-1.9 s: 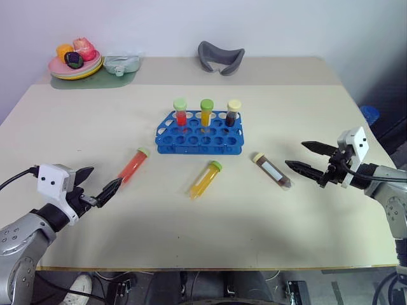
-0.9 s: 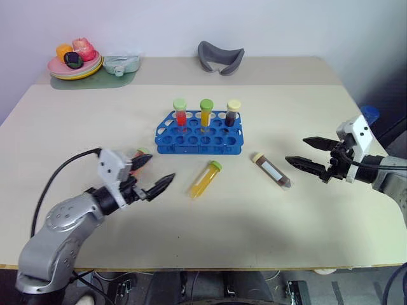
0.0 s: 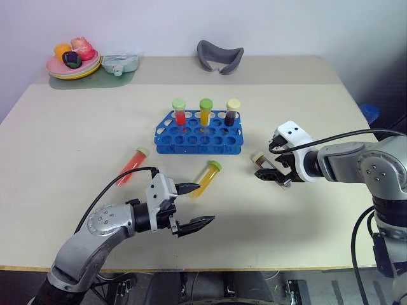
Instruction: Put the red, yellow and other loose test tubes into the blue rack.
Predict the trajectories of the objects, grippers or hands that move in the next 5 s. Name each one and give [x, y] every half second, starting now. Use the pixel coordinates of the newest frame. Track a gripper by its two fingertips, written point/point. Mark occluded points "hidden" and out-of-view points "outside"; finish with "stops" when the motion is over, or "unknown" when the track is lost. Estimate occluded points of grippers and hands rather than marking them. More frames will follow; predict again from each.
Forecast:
brown test tube with cream cap: [273, 171] [273, 171] [273, 171] [270, 172] [266, 171] [245, 111] [231, 117] [233, 120] [233, 123] [233, 133] [233, 133]
left gripper: [201, 186]/[216, 217] [208, 192]/[223, 224] [208, 196]/[222, 231] [209, 194]/[223, 228] [204, 185]/[220, 218] [184, 168]/[204, 192] [176, 147]/[200, 166] [179, 151]/[204, 169] [180, 153]/[205, 172] [179, 153]/[203, 172] [173, 146]/[197, 163]
right gripper: [275, 156]/[255, 174] [275, 157]/[253, 175] [280, 164]/[259, 178] [277, 167]/[263, 176] [273, 166]/[261, 175] [249, 109]/[235, 114] [237, 112]/[221, 117] [238, 118]/[225, 120] [239, 117]/[223, 121] [248, 114]/[223, 125] [265, 126]/[243, 148]

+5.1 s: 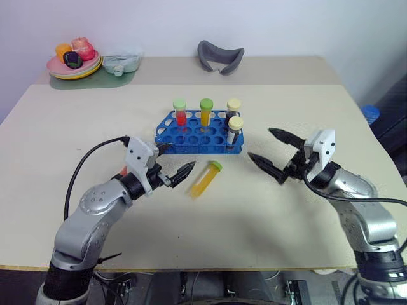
yellow test tube with green cap: [206, 180] [206, 180] [209, 179] [209, 179] [209, 179] [208, 179] [207, 178] [206, 178] [204, 177] [201, 176] [196, 173]
left gripper: [172, 144]/[196, 161] [165, 151]/[187, 167] [185, 155]/[205, 177] [201, 165]/[220, 184] [206, 156]/[227, 166] [208, 163]/[232, 173] [203, 161]/[223, 170] [202, 167]/[221, 176] [202, 169]/[216, 177] [198, 169]/[211, 176] [191, 169]/[203, 175]
right gripper: [268, 129]/[247, 152] [257, 146]/[240, 170] [258, 154]/[242, 180] [276, 159]/[262, 184] [273, 163]/[258, 188] [271, 166]/[258, 192] [271, 165]/[257, 190] stops

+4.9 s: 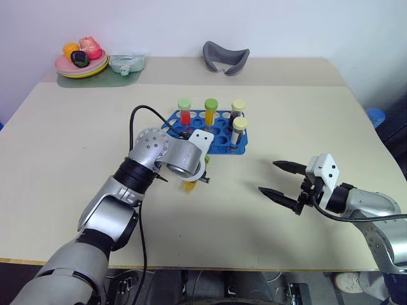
yellow test tube with green cap: [196, 173] [196, 173] [203, 168] [191, 140] [197, 122] [206, 115] [211, 118] [214, 121] [214, 121] [214, 123] [213, 125]
left gripper: [191, 169]/[203, 175] [191, 169]/[203, 175] [198, 164]/[211, 170] [184, 140]/[198, 145] [190, 119]/[205, 123] [200, 110]/[215, 113] [206, 113]/[220, 116] [208, 117]/[222, 121] [209, 117]/[222, 121] [208, 119]/[222, 123] [208, 121]/[221, 126]
right gripper: [272, 163]/[258, 187] [272, 162]/[258, 187] [272, 161]/[258, 186] [272, 159]/[258, 184] [269, 156]/[254, 180] [269, 155]/[253, 178] stops

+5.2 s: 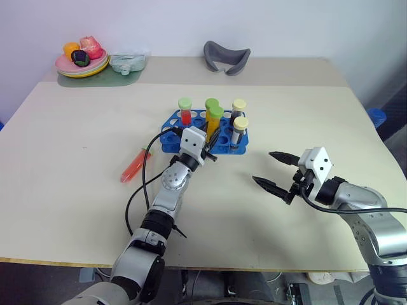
red test tube with light green cap: [137, 165] [137, 165] [137, 165] [137, 165] [137, 165] [137, 165] [137, 165] [136, 164] [130, 159] [126, 137] [161, 107]
left gripper: [207, 122]/[221, 128] [183, 121]/[201, 126] [152, 119]/[177, 123] [123, 112]/[154, 116] [119, 137]/[146, 147] [116, 157]/[139, 172] [118, 159]/[140, 174] [123, 158]/[143, 170] [122, 157]/[136, 164] [119, 137]/[133, 141] [154, 107]/[170, 110]
right gripper: [268, 153]/[252, 177] [266, 152]/[250, 176] [264, 151]/[248, 176] [262, 151]/[246, 175] [263, 156]/[248, 180] [264, 159]/[249, 182] [262, 155]/[245, 178] [262, 154]/[245, 177] [262, 155]/[245, 178] [260, 152]/[244, 175] [259, 150]/[243, 173]

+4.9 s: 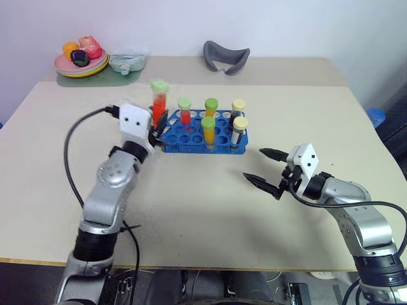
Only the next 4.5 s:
red test tube with light green cap: [158, 107] [170, 110] [181, 119] [186, 121] [186, 123] [185, 126] [184, 130] stops
left gripper: [151, 107]/[167, 110] [163, 107]/[179, 110] [174, 119]/[189, 122] [179, 120]/[195, 123] [179, 120]/[194, 123] [177, 120]/[196, 126] [175, 119]/[199, 128] [171, 118]/[200, 130] [133, 133]/[163, 146] [85, 165]/[116, 177]
right gripper: [259, 150]/[243, 173] [258, 151]/[242, 174] [258, 149]/[241, 172] [258, 150]/[241, 172] [258, 151]/[241, 173] [258, 151]/[241, 173] [258, 151]/[241, 173] [258, 151]/[241, 173] [264, 154]/[247, 177] [280, 154]/[266, 177]

